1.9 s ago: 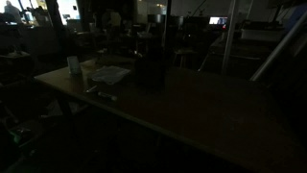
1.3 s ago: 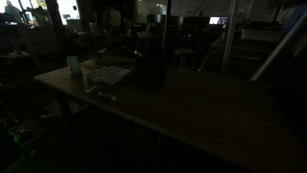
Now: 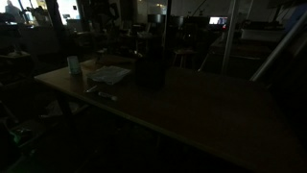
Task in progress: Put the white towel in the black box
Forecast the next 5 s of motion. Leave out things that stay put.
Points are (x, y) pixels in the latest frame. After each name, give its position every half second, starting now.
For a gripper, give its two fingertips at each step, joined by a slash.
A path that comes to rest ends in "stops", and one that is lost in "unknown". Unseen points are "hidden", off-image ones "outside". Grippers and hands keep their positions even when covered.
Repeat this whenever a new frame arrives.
white towel: (110, 74) (110, 74) (110, 75) (110, 75) (108, 76) (105, 77) (104, 74) (109, 63) (127, 52) (146, 52) (149, 60)
robot gripper: (94, 27)/(116, 26) (96, 41)/(119, 40) (98, 54)/(121, 54) (101, 66)/(122, 66) (104, 73)/(116, 73) (105, 73)/(110, 73) (104, 68)/(108, 68) (108, 52)/(112, 52) (126, 39)/(130, 39) (147, 37)/(152, 37) (149, 52)/(154, 52)

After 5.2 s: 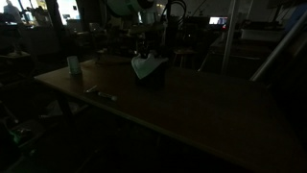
white towel: (148, 65) (144, 65) (139, 65) (137, 64) (137, 62) (137, 62) (137, 62) (137, 62) (137, 64) (133, 68) (134, 68)
black box: (150, 74) (148, 73) (143, 72) (141, 72) (141, 72) (141, 72) (141, 72) (141, 72) (141, 72) (135, 71) (137, 71)
robot gripper: (148, 60)/(153, 60) (144, 62)/(150, 62) (139, 65)/(145, 65) (133, 62)/(146, 64) (130, 51)/(150, 52) (133, 43)/(151, 44) (136, 48)/(144, 48) (135, 54)/(139, 54) (135, 61)/(139, 61) (130, 75)/(134, 75) (132, 75)/(136, 75)

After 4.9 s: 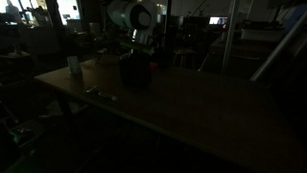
white towel: (133, 68) (138, 67) (138, 65) (138, 65) (138, 65) (138, 65) (138, 65) (138, 65) (139, 65) (140, 65) (143, 66)
black box: (135, 71) (141, 72) (141, 72) (141, 72) (141, 72) (141, 72) (141, 72) (141, 72) (142, 72) (143, 72) (146, 73)
robot gripper: (131, 77)/(135, 77) (134, 69)/(138, 70) (137, 57)/(142, 58) (131, 52)/(142, 53) (128, 52)/(141, 54) (125, 54)/(139, 57) (124, 56)/(136, 58) (128, 58)/(134, 59) (130, 59)/(134, 60) (131, 60)/(135, 60) (134, 60)/(138, 61)

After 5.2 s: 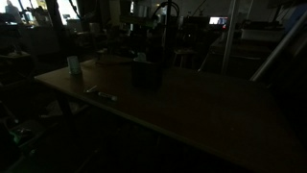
white towel: (144, 66) (147, 66) (149, 66) (151, 67) (152, 67) (154, 67) (154, 67) hidden hidden hidden hidden
black box: (147, 74) (150, 74) (152, 75) (154, 75) (155, 75) (157, 76) (157, 76) (158, 76) (158, 77) (160, 77) (161, 77)
robot gripper: (135, 61)/(139, 61) (138, 61)/(142, 61) (140, 61)/(144, 61) (142, 61)/(146, 61) (143, 60)/(150, 61) (144, 59)/(154, 60) (146, 60)/(157, 62) (149, 65)/(158, 66) (151, 68)/(159, 68) (153, 67)/(160, 68) (154, 67)/(162, 67)

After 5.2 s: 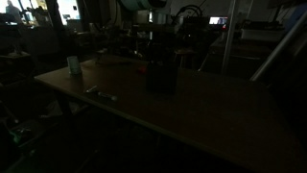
black box: (162, 77) (162, 77) (162, 77) (157, 76) (152, 74) stops
robot gripper: (154, 66)/(162, 67) (154, 67)/(162, 68) (154, 69)/(161, 70) (147, 71)/(154, 72) (142, 70)/(151, 72) (139, 62)/(151, 64) (137, 53)/(152, 55) (138, 52)/(154, 54) (140, 57)/(155, 59) (141, 58)/(156, 60) (141, 52)/(157, 54)

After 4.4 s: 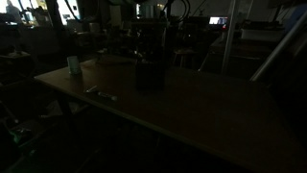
robot gripper: (141, 60)/(156, 61) (141, 54)/(157, 55) (142, 55)/(156, 57) (142, 59)/(155, 60) (142, 62)/(154, 63) (143, 70)/(152, 71) (143, 79)/(151, 80) (141, 78)/(149, 79) (135, 62)/(145, 63) (123, 46)/(137, 47) (106, 41)/(125, 42)

